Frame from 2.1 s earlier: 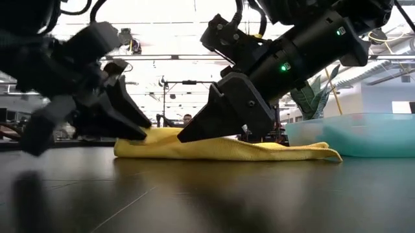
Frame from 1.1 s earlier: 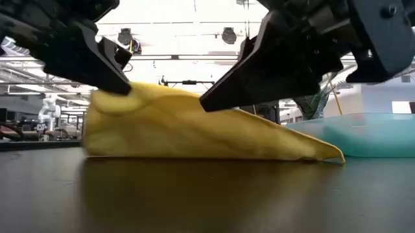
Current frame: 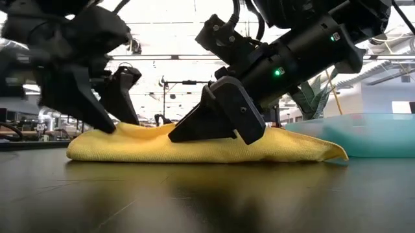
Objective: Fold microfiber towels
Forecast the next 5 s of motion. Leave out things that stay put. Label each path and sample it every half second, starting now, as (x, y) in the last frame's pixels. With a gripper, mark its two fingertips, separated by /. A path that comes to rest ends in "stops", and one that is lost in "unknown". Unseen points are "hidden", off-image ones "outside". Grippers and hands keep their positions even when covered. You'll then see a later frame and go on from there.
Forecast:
yellow microfiber towel: (201, 145) (195, 143) (185, 140) (179, 148) (182, 151) (198, 152) (209, 150) (212, 151) (214, 151) (213, 152) (206, 149)
left gripper: (112, 131)/(137, 126) (120, 126)/(132, 116) (96, 116)/(99, 107) (80, 125)/(85, 120) (92, 127)/(98, 127) (96, 145)/(108, 139) (142, 133)/(147, 129) (153, 130)/(157, 129) (151, 133)/(156, 132) (129, 141)/(136, 133) (108, 133)/(117, 119)
right gripper: (171, 140)/(169, 135) (173, 134)/(171, 128) (178, 119)/(176, 111) (179, 108)/(174, 100) (177, 117)/(170, 110) (224, 144)/(216, 140) (224, 140)/(220, 137) (228, 128)/(224, 125) (234, 115)/(230, 111) (241, 109)/(238, 103) (253, 112)/(247, 106)

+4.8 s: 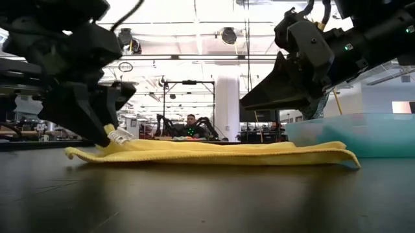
yellow microfiber towel: (211, 152) (198, 145) (186, 137) (178, 134) (178, 136) (178, 138) (180, 139) (185, 137) (193, 124) (193, 133) (188, 142)
left gripper: (106, 144)/(117, 129) (110, 116)/(117, 105) (113, 89)/(118, 82) (117, 76)/(120, 71) (123, 83)/(125, 79) (128, 91)/(130, 87) (132, 94)/(134, 90) (136, 85)/(138, 81) (110, 74)/(113, 69) (121, 94)/(123, 89) (79, 122)/(82, 115)
right gripper: (244, 108)/(240, 102) (267, 119)/(258, 112) (289, 129)/(276, 121) (303, 135)/(288, 127) (304, 133)/(290, 126) (305, 131)/(292, 125) (293, 148)/(278, 141) (276, 134)/(275, 129) (296, 83)/(295, 78) (288, 102)/(287, 98) (322, 136)/(320, 130)

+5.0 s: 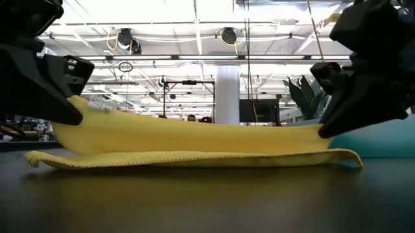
yellow microfiber towel: (188, 142) (187, 144) (185, 151) (204, 153) (227, 150) (237, 154) (247, 155) (258, 157) (266, 158) (267, 158) (259, 157)
left gripper: (79, 122)/(82, 115) (58, 127)/(62, 120) (31, 104)/(74, 109) (62, 137)/(91, 131) (132, 126)/(139, 122) (130, 127)/(139, 123) (125, 134)/(136, 127) (120, 140)/(134, 131) (120, 144)/(135, 134) (137, 138)/(153, 130) (139, 138)/(154, 132)
right gripper: (322, 136)/(320, 130) (345, 142)/(340, 133) (340, 131)/(337, 122) (379, 149)/(373, 141) (360, 118)/(356, 109) (409, 152)/(401, 141) (411, 153)/(406, 142) (413, 153)/(411, 143) (414, 150)/(411, 141) (408, 128)/(393, 127) (355, 134)/(339, 134)

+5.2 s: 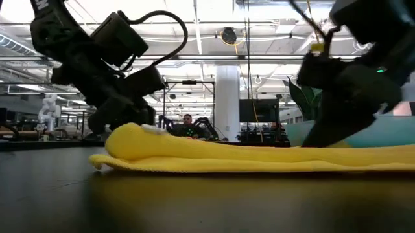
yellow microfiber towel: (253, 156) (171, 153) (159, 153) (176, 152) (176, 152) (178, 152) (183, 152) (188, 150) (188, 148) (185, 149) (184, 150)
left gripper: (133, 141)/(148, 136) (90, 143)/(107, 139) (92, 142)/(106, 139) (75, 125)/(88, 122) (15, 141)/(39, 137) (18, 164)/(44, 151) (52, 155)/(73, 139) (89, 137)/(102, 123) (102, 122)/(107, 109) (89, 118)/(97, 107) (70, 140)/(84, 128)
right gripper: (311, 150)/(301, 148) (262, 142)/(255, 138) (238, 143)/(229, 140) (231, 120)/(227, 116) (189, 93)/(186, 86) (166, 81)/(163, 72) (166, 79)/(163, 70) (167, 80)/(163, 71) (167, 82)/(163, 72) stops

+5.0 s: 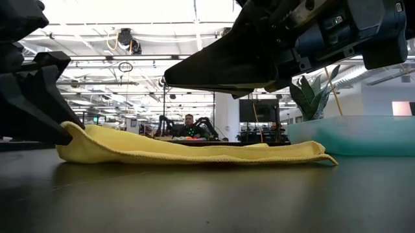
yellow microfiber towel: (184, 150) (184, 150) (183, 150) (177, 151) (165, 153) (163, 154) (160, 154) stops
left gripper: (70, 140)/(84, 128) (71, 127)/(83, 116) (64, 128)/(74, 118) (38, 150)/(46, 142) (9, 173)/(21, 165) (11, 113)/(38, 120) (48, 105)/(64, 111) (35, 134)/(46, 133) (18, 138)/(31, 138) (20, 140)/(32, 139) (17, 142)/(26, 141)
right gripper: (167, 83)/(164, 74) (167, 83)/(164, 74) (167, 83)/(164, 74) (167, 83)/(164, 74) (167, 83)/(164, 74) (167, 83)/(164, 74) (167, 83)/(164, 74) (167, 83)/(164, 74) (185, 94)/(181, 86) (222, 111)/(218, 104) (265, 130)/(261, 121)

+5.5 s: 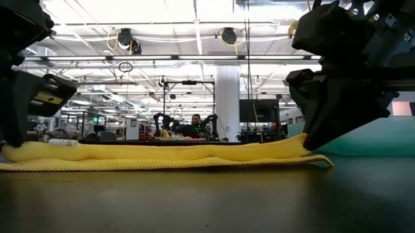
yellow microfiber towel: (158, 156) (180, 145) (186, 143) (187, 143) (185, 127) (193, 141) (193, 144) (189, 150) (186, 152) (182, 155) (180, 156)
left gripper: (13, 145)/(21, 144) (8, 123)/(22, 122) (16, 145)/(62, 138) (23, 145)/(32, 137) (65, 79)/(70, 72) (40, 122)/(47, 113) (43, 105)/(50, 96) (34, 103)/(41, 96) (21, 111)/(27, 104) (8, 118)/(13, 112) (0, 123)/(5, 116)
right gripper: (307, 148)/(303, 139) (311, 107)/(308, 98) (312, 101)/(309, 93) (312, 101)/(309, 93) (323, 80)/(322, 71) (372, 126)/(368, 115) (394, 142)/(379, 131) (402, 133)/(357, 134) (402, 133)/(357, 136) stops

